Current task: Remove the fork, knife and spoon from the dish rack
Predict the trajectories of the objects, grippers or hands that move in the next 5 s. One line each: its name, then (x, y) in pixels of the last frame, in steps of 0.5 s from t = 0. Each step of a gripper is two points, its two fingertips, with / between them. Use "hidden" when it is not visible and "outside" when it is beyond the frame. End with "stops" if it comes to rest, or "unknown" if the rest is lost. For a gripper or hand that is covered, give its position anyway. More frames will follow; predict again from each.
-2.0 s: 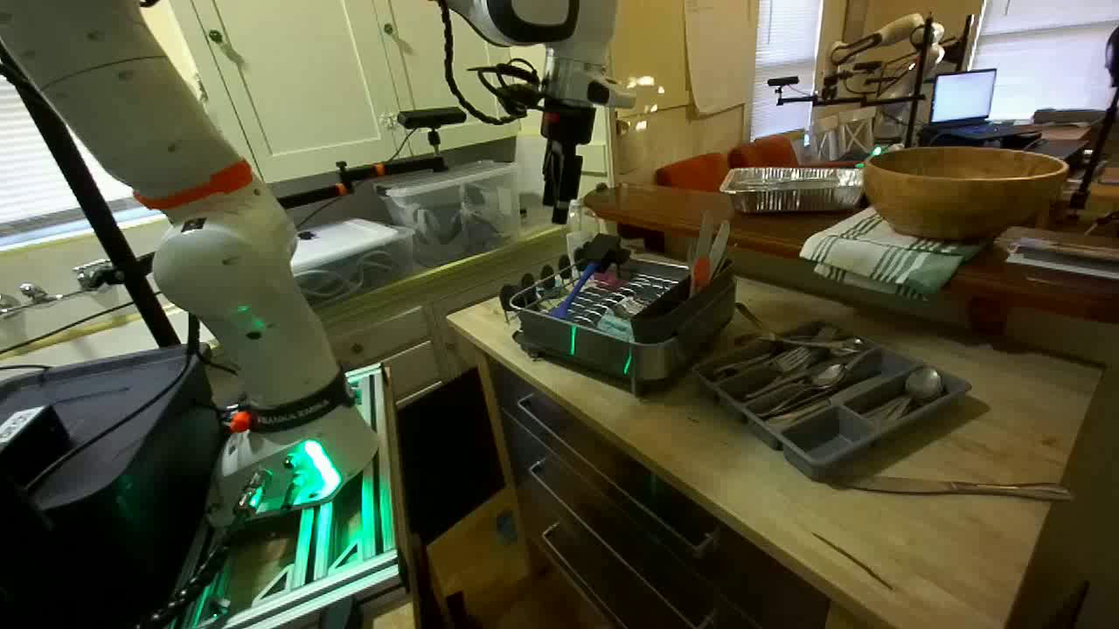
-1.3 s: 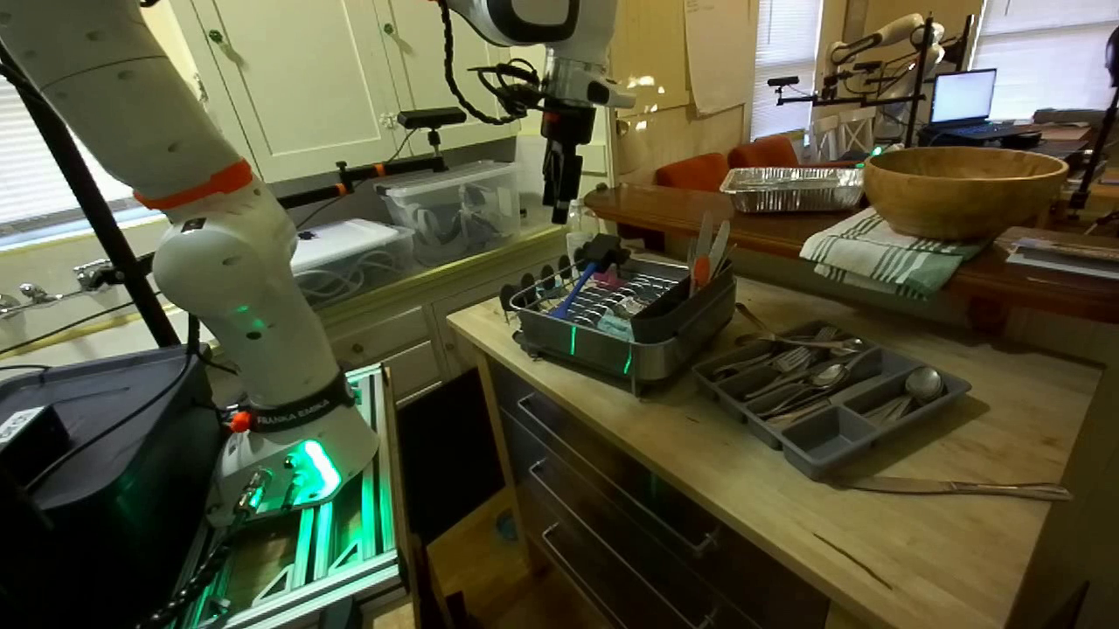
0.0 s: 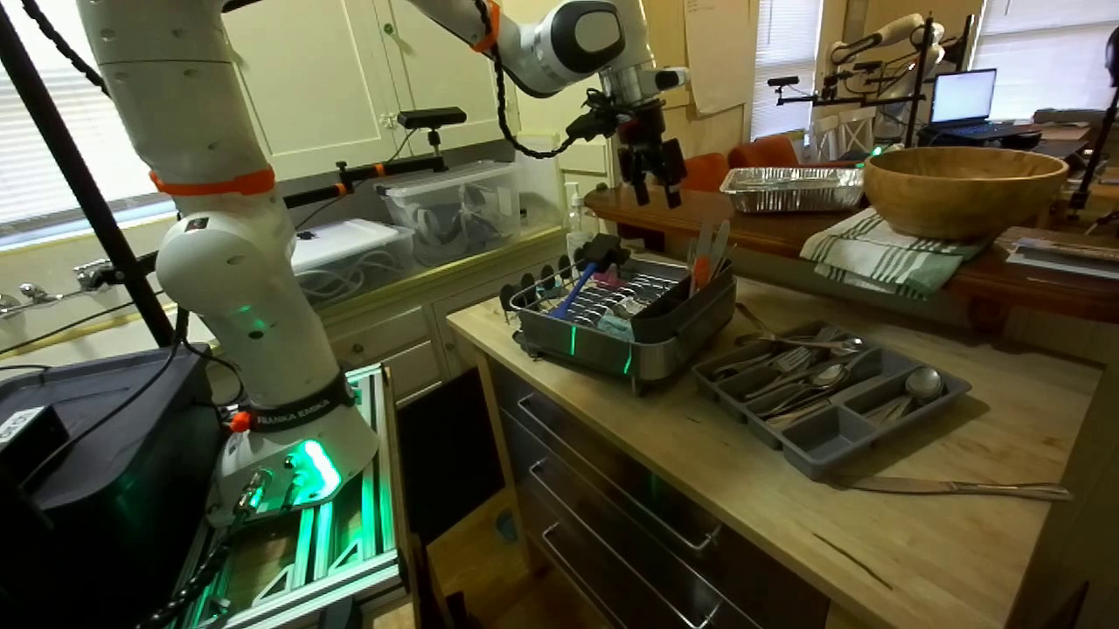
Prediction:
metal fork: (689, 285) (689, 285) (689, 285) (689, 285) (690, 284) (691, 282) (692, 280) (692, 256) (691, 230) (697, 212) (702, 208)
gripper: (676, 207)/(646, 206) (683, 222)/(654, 222) (693, 241)/(665, 243) (697, 238)/(669, 240) (710, 247)/(682, 248) (712, 254)/(695, 255) (706, 239)/(700, 239) (697, 210)/(692, 211) (703, 186)/(698, 186) (711, 165)/(706, 165) (718, 164)/(713, 163)

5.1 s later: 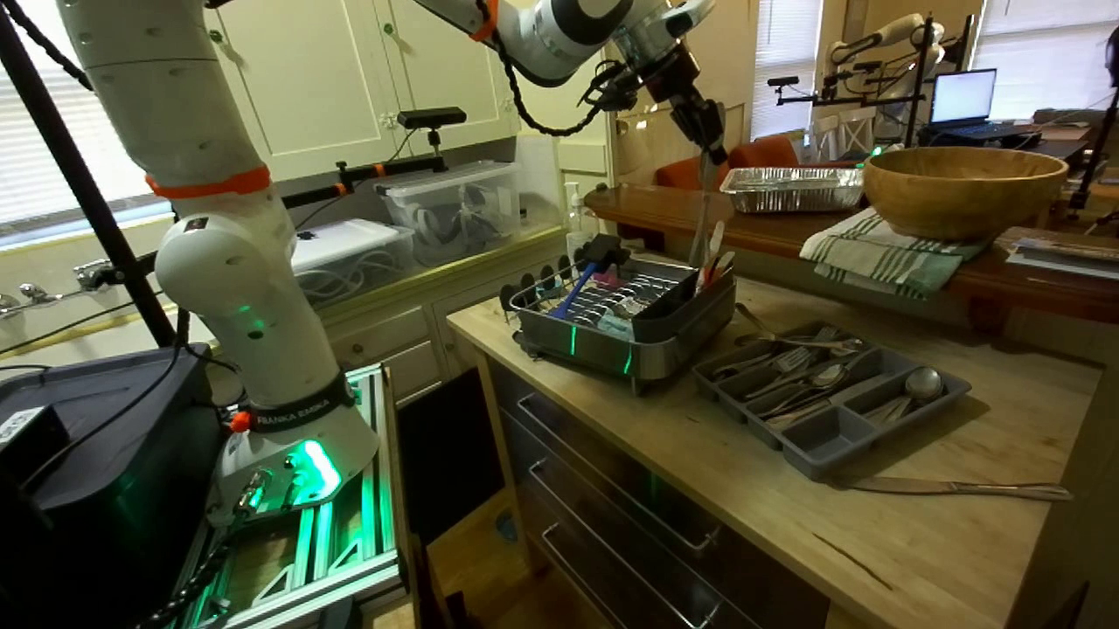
metal fork: (703, 208) (719, 266) (734, 323) stops
gripper: (724, 162)/(719, 161) (746, 165)/(742, 164) (747, 176)/(742, 174) (752, 187)/(748, 185) (727, 211)/(708, 207) (723, 251)/(687, 244) (721, 254)/(675, 248) (711, 272)/(662, 263) (725, 268)/(676, 260) (717, 264)/(690, 260) (712, 266)/(706, 266)

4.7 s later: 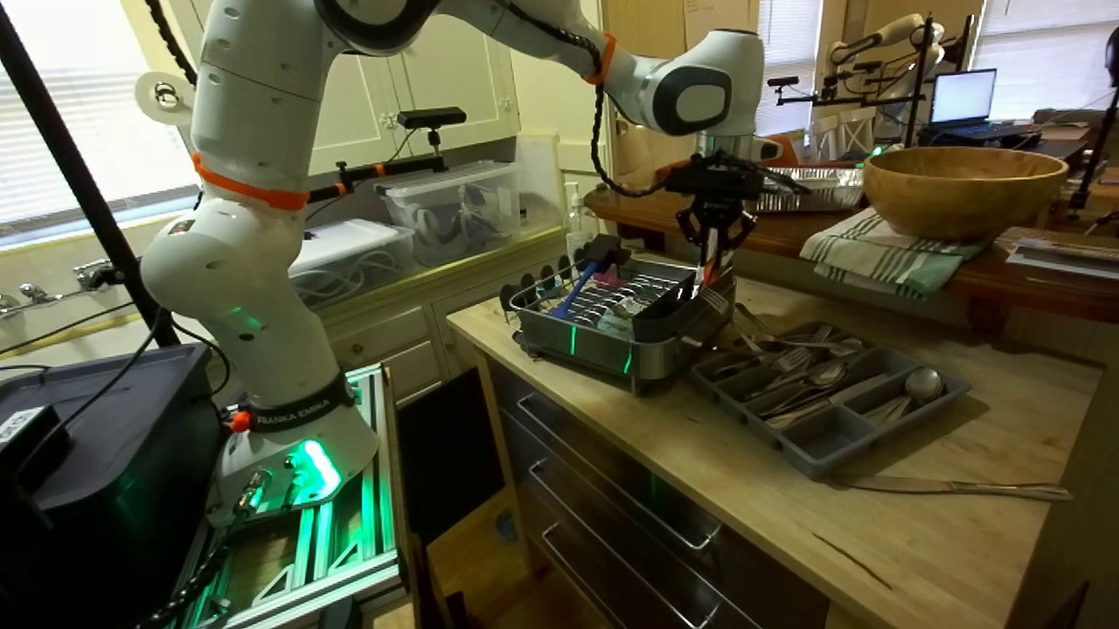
orange plastic spoon: (703, 292) (705, 281) (712, 224) (752, 214) (792, 204) (795, 285) (764, 301) (778, 325) (776, 330) (775, 334) (781, 338)
gripper: (718, 268)/(704, 266) (706, 259)/(702, 259) (711, 195)/(707, 194) (737, 136)/(733, 135) (789, 163)/(785, 163) (803, 242)/(799, 241) (771, 255)/(767, 254) (793, 287)/(791, 286) (794, 305)/(793, 304) (795, 302)/(794, 301) (803, 304)/(801, 302)

